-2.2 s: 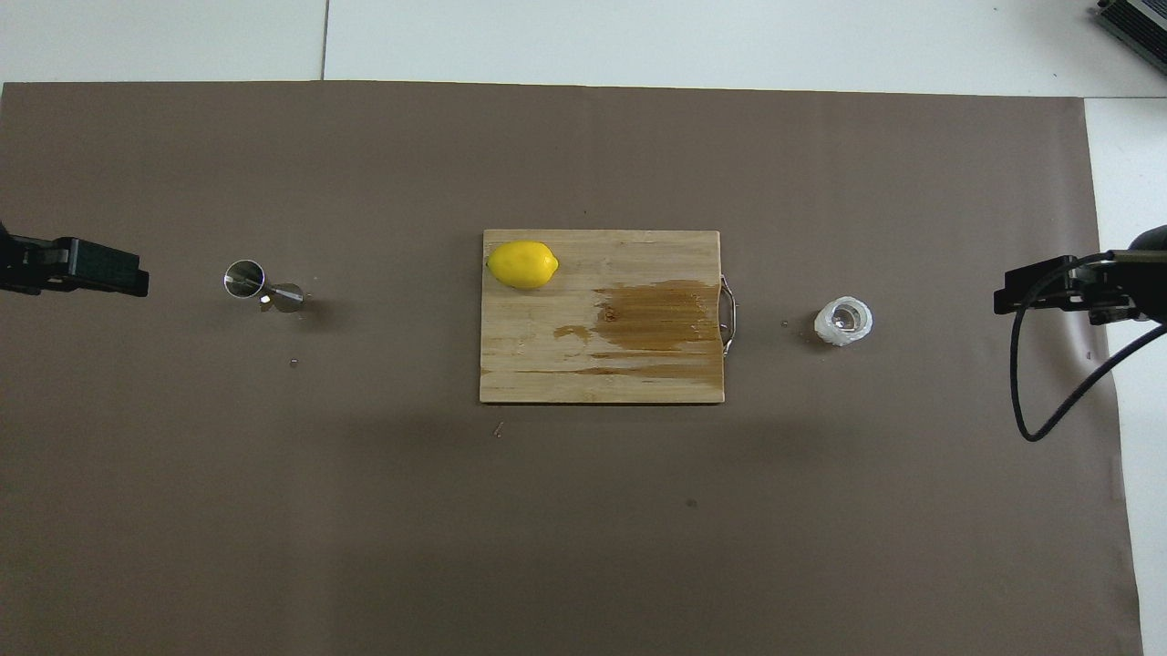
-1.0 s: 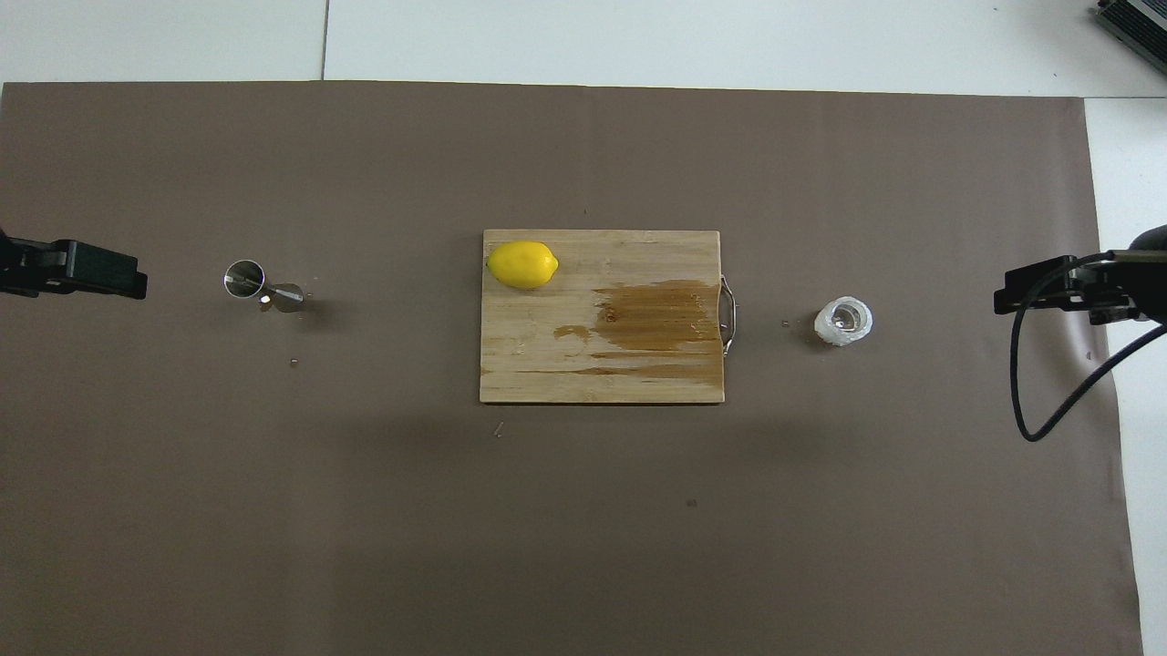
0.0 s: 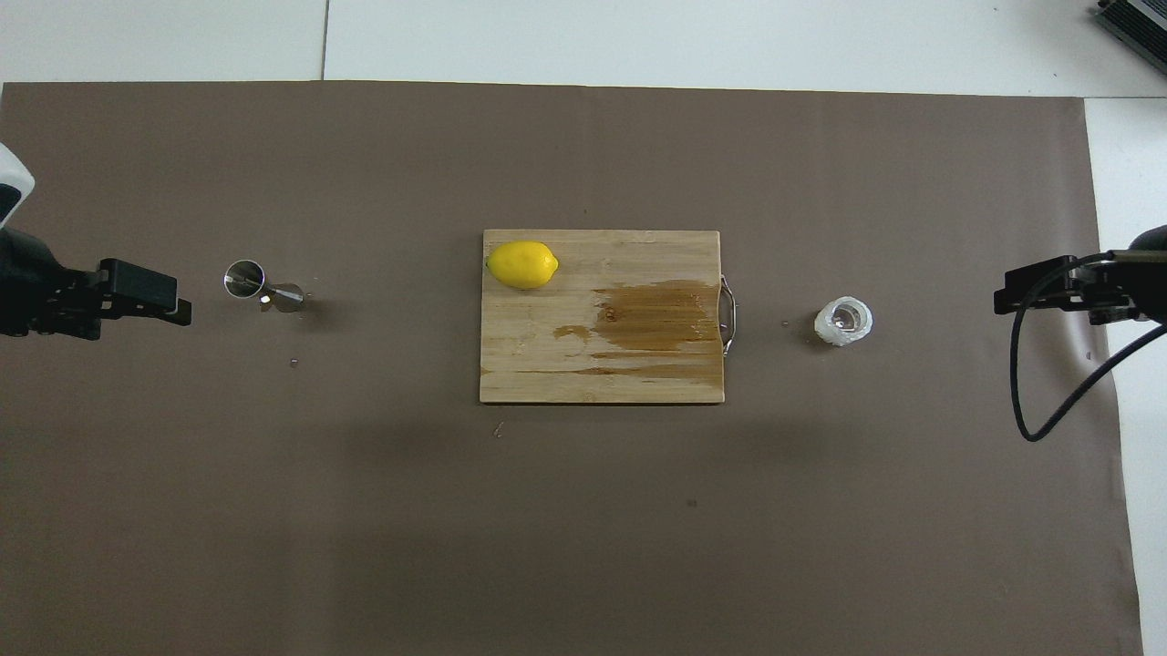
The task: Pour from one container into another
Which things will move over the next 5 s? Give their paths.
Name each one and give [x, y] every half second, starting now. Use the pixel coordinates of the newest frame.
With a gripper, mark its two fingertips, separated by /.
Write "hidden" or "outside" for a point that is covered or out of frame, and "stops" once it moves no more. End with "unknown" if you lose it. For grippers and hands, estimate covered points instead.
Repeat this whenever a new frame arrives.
robot's left gripper: [179, 312]/[92, 326] [240, 295]/[181, 340] [252, 290]/[212, 356] [255, 259]/[225, 331] [247, 242]/[221, 315] [235, 242]/[213, 312] [241, 239]/[221, 307] [253, 251]/[234, 317] [260, 260]/[239, 324] stops

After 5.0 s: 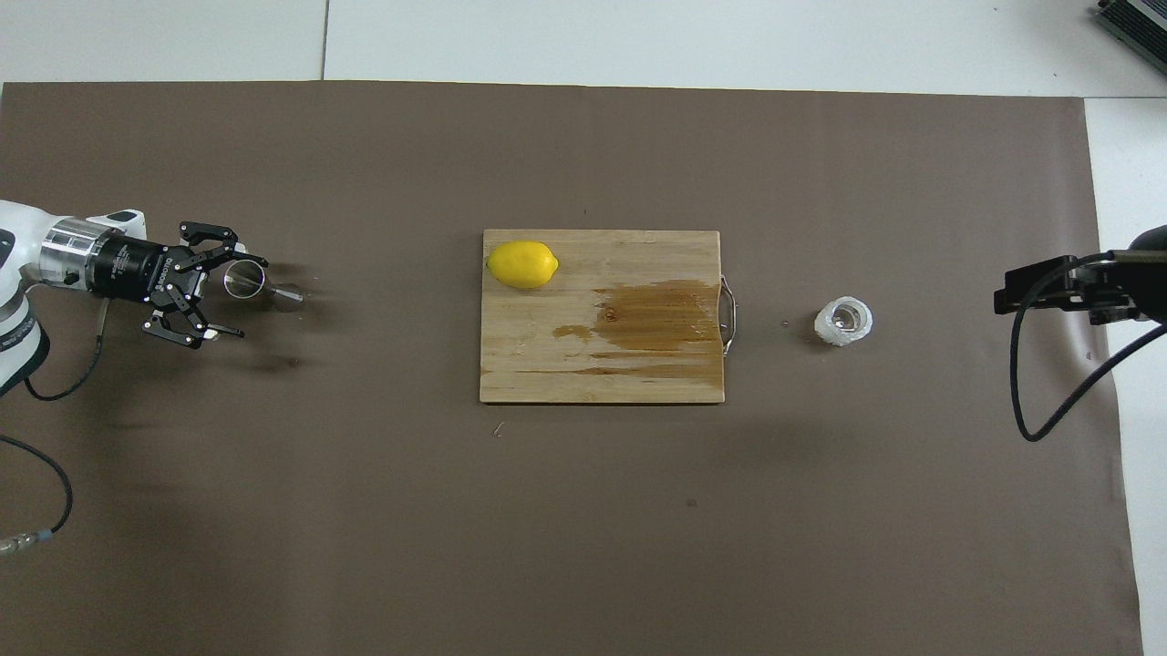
steel jigger: [263, 286] [262, 287] [261, 291] [260, 299] [259, 304] [262, 301] [342, 277] [433, 251] [559, 246] [655, 261] [697, 284]
robot's left gripper: [261, 265]/[240, 330] [260, 266]/[238, 331] [260, 269]/[240, 329] [263, 282]/[251, 318] [263, 285]/[253, 316] [265, 284]/[255, 315] [301, 257]/[290, 290] [441, 226]/[431, 261] [570, 224]/[566, 258] [663, 244]/[665, 277] [702, 266]/[707, 298]

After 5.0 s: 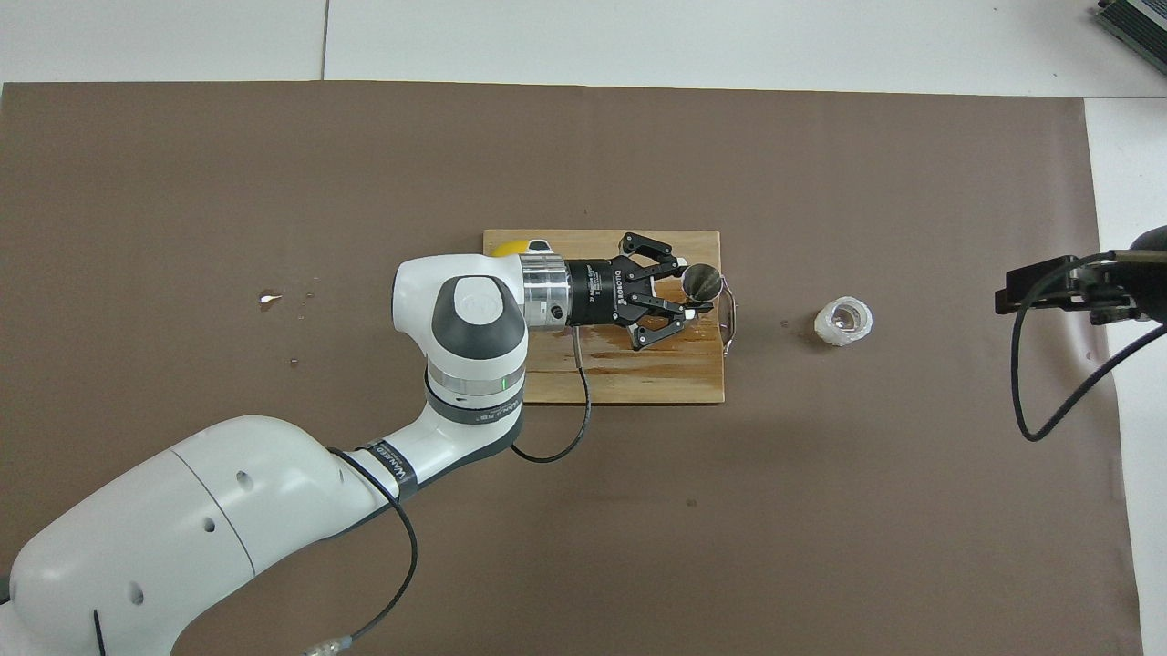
steel jigger: [700, 286] [692, 293] [687, 296] [685, 303] stops
robot's left gripper: [702, 267]/[707, 299] [695, 275]/[700, 306] [689, 278]/[695, 308] [685, 271]/[693, 316] [677, 261]/[688, 327] [693, 268]/[699, 337] [673, 232]/[678, 306] [614, 198]/[606, 278] [543, 197]/[507, 266] [459, 232]/[396, 272] [367, 234]/[292, 247]
robot's right gripper: [1093, 311]/[1003, 302] [1088, 311]/[998, 302] [1063, 309]/[973, 304] [1062, 313]/[972, 308] [1058, 318]/[969, 314] [1052, 294]/[969, 319] [1049, 253]/[992, 319] [1007, 258]/[987, 337] [957, 271]/[959, 342] [894, 285]/[892, 349] [847, 300]/[849, 361]

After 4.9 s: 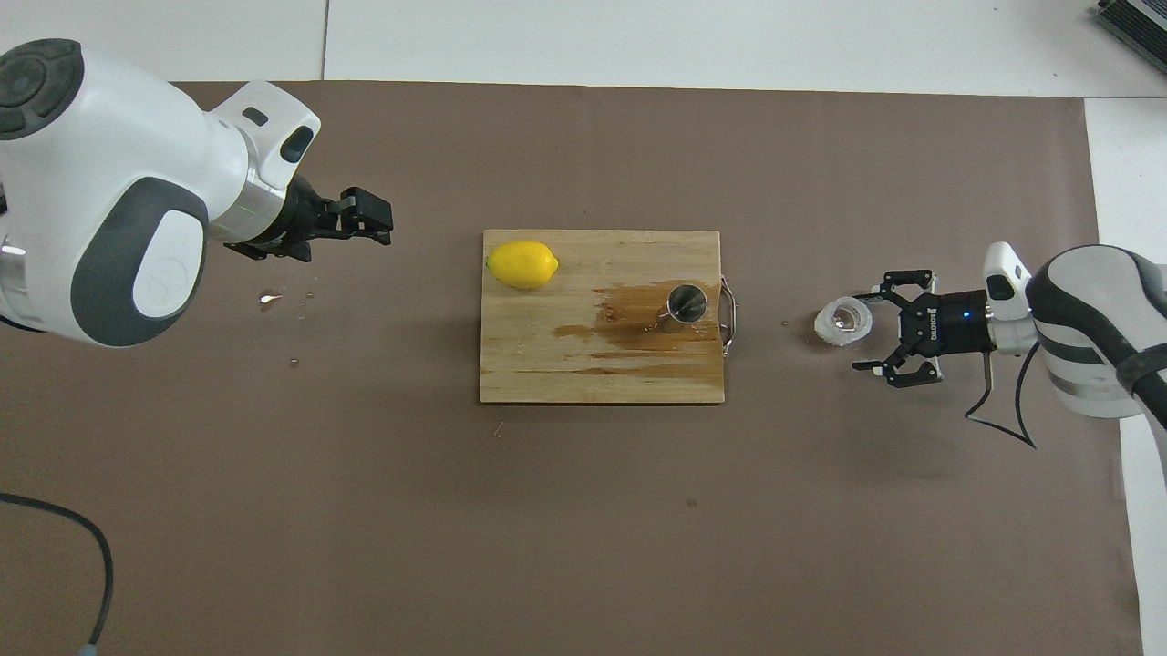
small clear glass: [842, 321] [842, 321] [840, 320] [831, 317] [817, 312] [785, 301] [760, 304] [741, 303] [737, 304] [729, 303] [724, 302]
robot's left gripper: [383, 234]/[311, 251] [307, 236]/[218, 244] [210, 242]/[113, 241] [185, 252]/[83, 251] [191, 254]/[93, 257] [180, 279]/[79, 282] [179, 279]/[78, 282] [182, 287]/[83, 290] [155, 296]/[56, 304] stops
robot's right gripper: [852, 301]/[854, 361] [837, 296]/[840, 357] [832, 295]/[835, 356] [818, 305]/[819, 338] [798, 293]/[799, 327] [768, 289]/[767, 325] [756, 298]/[750, 333] [744, 296]/[736, 331] stops

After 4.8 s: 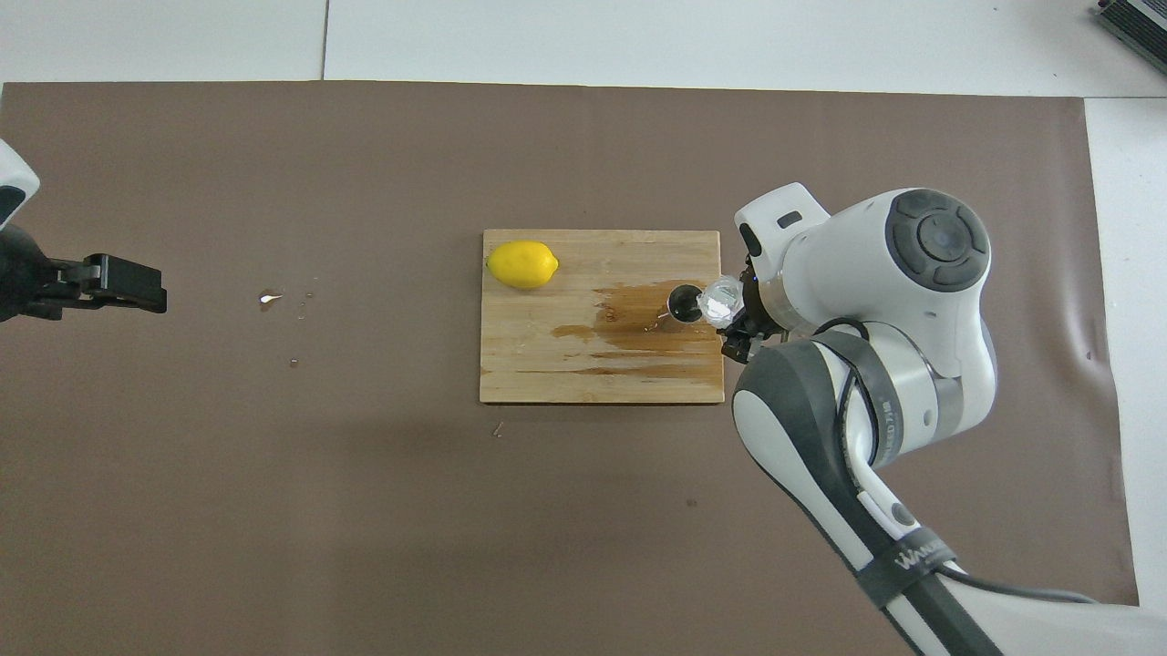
small clear glass: [724, 302] [724, 303] [724, 306] [724, 306] [721, 298] [745, 289] [782, 284] [802, 304] [815, 315] stops
robot's left gripper: [155, 299]/[56, 307] [155, 299]/[56, 307] [155, 299]/[55, 307] [152, 297]/[53, 305] [149, 293]/[48, 301] [135, 286]/[34, 297] [144, 287]/[44, 296] [139, 296]/[39, 306] stops
robot's right gripper: [736, 292]/[726, 329] [739, 293]/[729, 330] [739, 295]/[730, 332] [738, 295]/[729, 332] [727, 286]/[723, 324] [733, 274]/[734, 313] [774, 268]/[776, 306] [803, 294]/[804, 327] [801, 288]/[803, 338] [847, 270]/[845, 336] [865, 289]/[839, 346]

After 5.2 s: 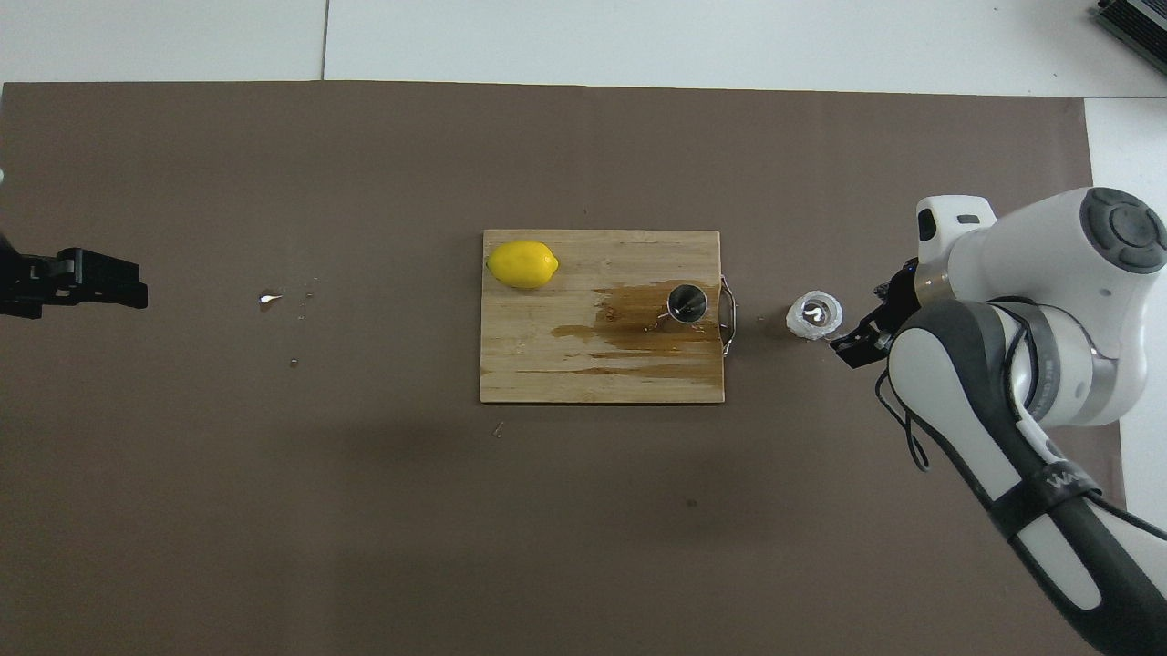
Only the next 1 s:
robot's right gripper: [879, 294]/[839, 343] [953, 314]/[881, 331] [1072, 291]/[979, 296]

